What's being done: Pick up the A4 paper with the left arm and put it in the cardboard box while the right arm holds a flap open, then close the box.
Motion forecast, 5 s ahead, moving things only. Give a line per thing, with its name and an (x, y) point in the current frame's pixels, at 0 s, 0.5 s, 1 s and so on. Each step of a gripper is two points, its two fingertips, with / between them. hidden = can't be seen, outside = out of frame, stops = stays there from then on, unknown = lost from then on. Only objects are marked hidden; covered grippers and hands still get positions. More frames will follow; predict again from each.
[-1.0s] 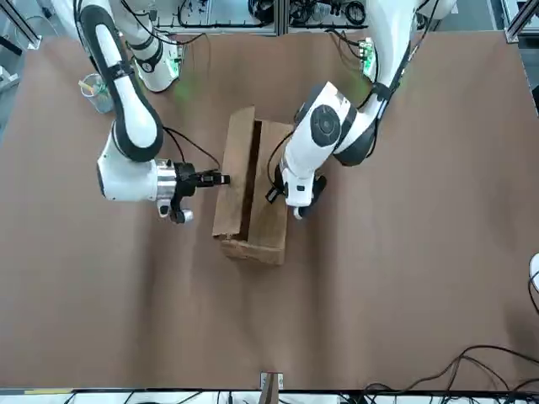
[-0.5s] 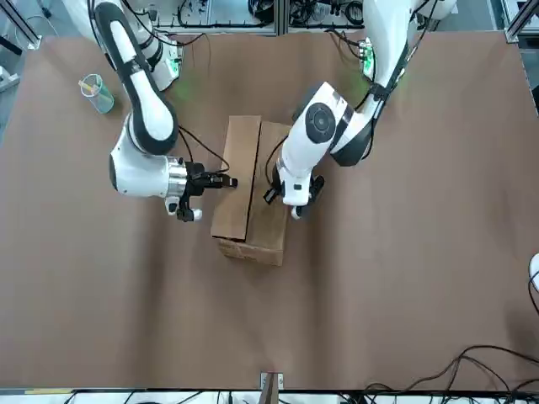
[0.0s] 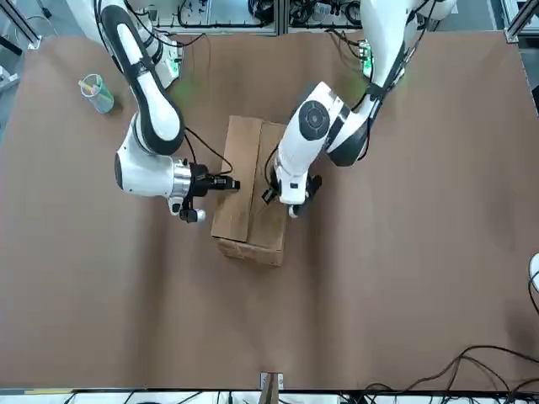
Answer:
left gripper: (240, 188)/(240, 183) (241, 188)/(241, 183) (241, 189)/(241, 184) (242, 189)/(242, 184) (242, 189)/(242, 184) (241, 187)/(241, 181) (225, 182)/(225, 176) (183, 188)/(183, 182) (137, 198)/(137, 191) (87, 201)/(88, 195) (55, 195)/(57, 188)
right gripper: (263, 199)/(267, 204) (264, 204)/(268, 209) (265, 209)/(269, 214) (266, 215)/(270, 220) (303, 225)/(308, 231) (362, 237)/(367, 243) (424, 232)/(428, 239) (458, 201)/(462, 208) (457, 188)/(459, 195) (451, 189)/(455, 196) (445, 191)/(449, 198)

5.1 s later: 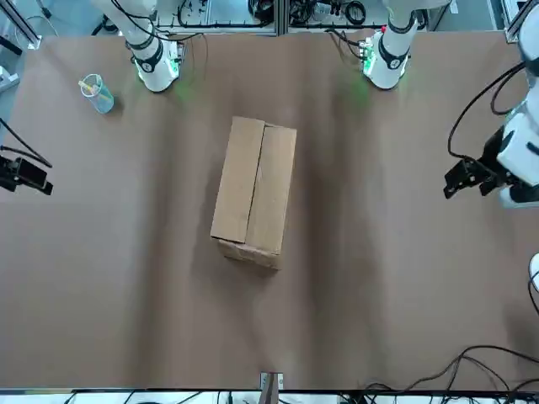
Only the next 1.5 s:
right gripper: (444, 191)/(447, 199) (431, 193)/(434, 201) stops

